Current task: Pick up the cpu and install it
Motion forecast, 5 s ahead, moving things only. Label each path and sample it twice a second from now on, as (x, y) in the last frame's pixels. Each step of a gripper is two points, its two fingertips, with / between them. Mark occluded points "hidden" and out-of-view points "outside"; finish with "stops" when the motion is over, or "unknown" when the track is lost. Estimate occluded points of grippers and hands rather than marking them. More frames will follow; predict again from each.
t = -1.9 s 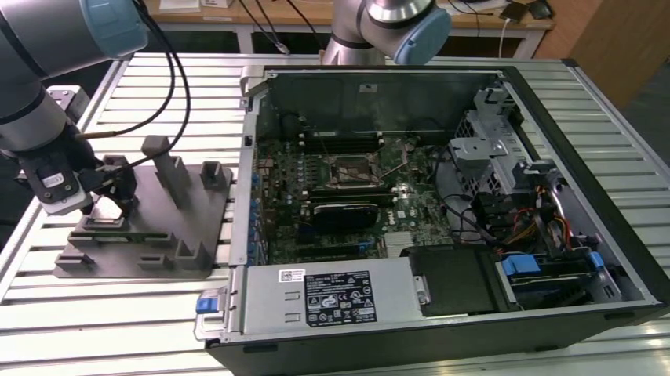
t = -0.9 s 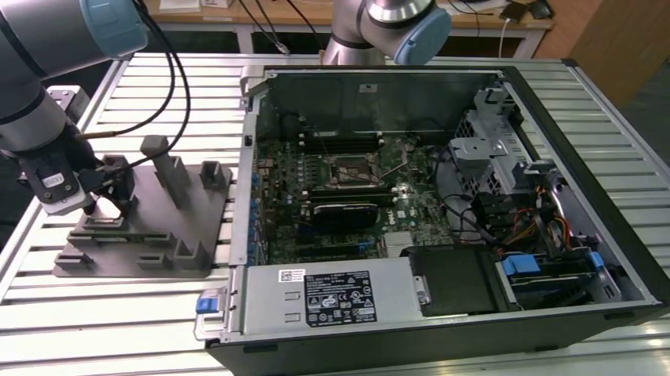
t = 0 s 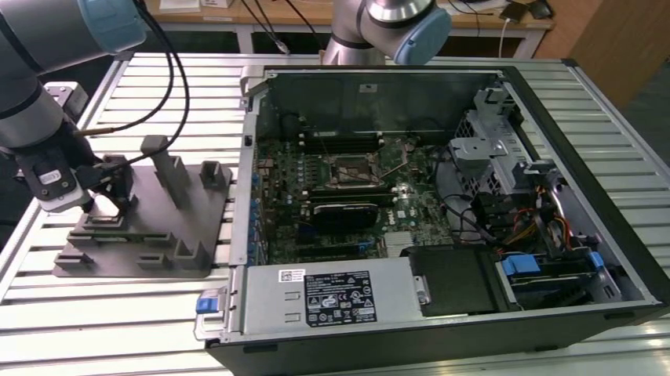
silver square cpu: (105, 207) (102, 204) (99, 201) (97, 199) (95, 195) (92, 192) (90, 189) (87, 186) (84, 183) (80, 179) (77, 175)
gripper: (127, 210)/(98, 211) (125, 208)/(96, 208) (123, 205)/(94, 206) (121, 203)/(91, 203) (119, 200)/(89, 201) (118, 198)/(87, 198) (116, 195)/(85, 196) (113, 191)/(82, 192) (110, 187)/(78, 188) (107, 183)/(75, 184) (104, 179)/(71, 180)

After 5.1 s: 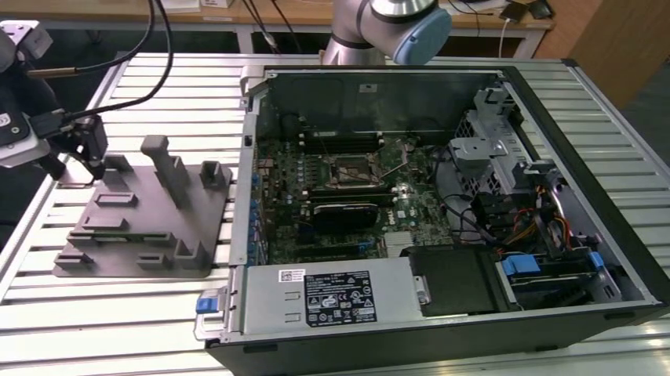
silver square cpu: (76, 174) (71, 168) (66, 163) (61, 157) (58, 153) (53, 147) (49, 142) (45, 138) (41, 134) (37, 130) (31, 124)
gripper: (103, 179)/(70, 179) (99, 173)/(66, 174) (95, 168)/(61, 168) (91, 162)/(56, 162) (88, 158)/(53, 158) (84, 152)/(48, 153) (81, 148)/(44, 148) (78, 144)/(41, 144) (75, 140)/(37, 140) (71, 135)/(33, 136) (68, 131)/(29, 131)

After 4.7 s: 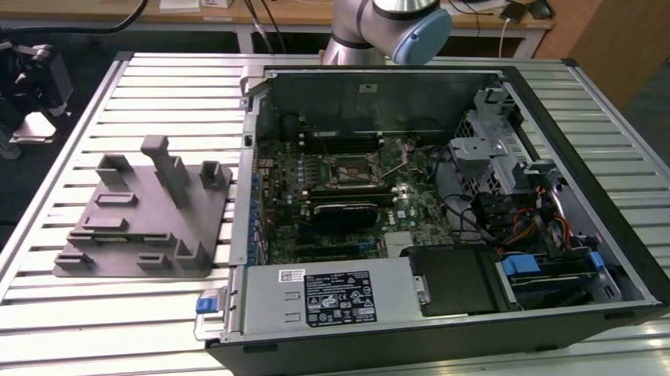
silver square cpu: (35, 127) (29, 121) (25, 116) (21, 111) (24, 111) (27, 111) (37, 111) (47, 111) (58, 111) (68, 111) (79, 111)
gripper: (70, 134)/(32, 134) (66, 128)/(27, 129) (62, 122)/(22, 123) (58, 118)/(18, 118) (58, 118)/(18, 118) (63, 117)/(23, 118) (73, 117)/(33, 118) (82, 117)/(42, 118) (91, 117)/(51, 118) (101, 117)/(61, 117) (110, 117)/(70, 117)

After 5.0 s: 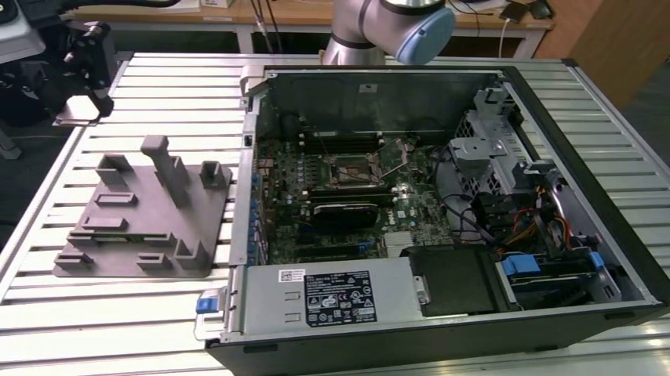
silver square cpu: (79, 111) (90, 110) (101, 110) (114, 110) (127, 110) (140, 109) (154, 109) (169, 109) (184, 109) (203, 109) (223, 109)
gripper: (110, 117)/(70, 117) (119, 117)/(80, 117) (130, 117)/(91, 117) (142, 117)/(103, 117) (154, 117)/(115, 117) (168, 117)/(129, 117) (180, 117)/(142, 117) (193, 117)/(155, 117) (209, 117)/(171, 117) (227, 117)/(189, 117) (245, 116)/(208, 117)

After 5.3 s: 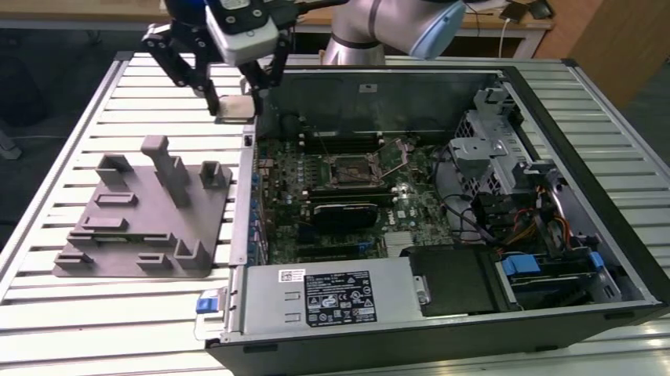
silver square cpu: (236, 109) (255, 108) (274, 108) (293, 108) (312, 108) (331, 108) (350, 108) (366, 108) (378, 108) (378, 111) (377, 115)
gripper: (257, 116)/(219, 116) (275, 116)/(238, 116) (293, 116)/(257, 116) (311, 116)/(275, 116) (329, 116)/(293, 116) (347, 116)/(311, 116) (364, 116)/(329, 116) (381, 116)/(346, 116) (393, 116)/(358, 116) (392, 117)/(358, 117) (392, 122)/(358, 122)

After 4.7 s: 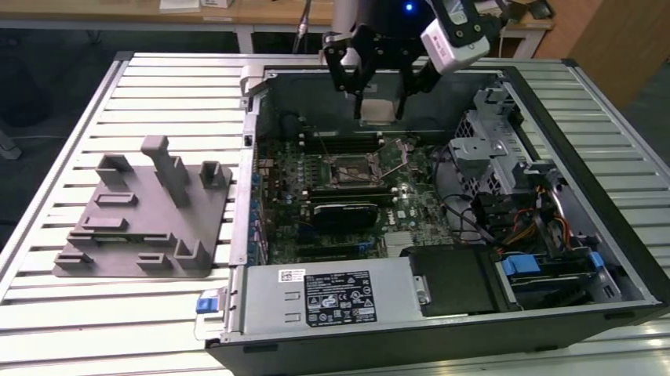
silver square cpu: (378, 112) (377, 117) (376, 122) (375, 126) (374, 130) (373, 133) (373, 135) (371, 136) stops
gripper: (392, 119)/(358, 119) (392, 124)/(358, 124) (391, 129)/(358, 129) (390, 133)/(357, 133) (389, 137)/(356, 137) (387, 140)/(356, 140) (386, 141)/(355, 141) (385, 142)/(354, 142) stops

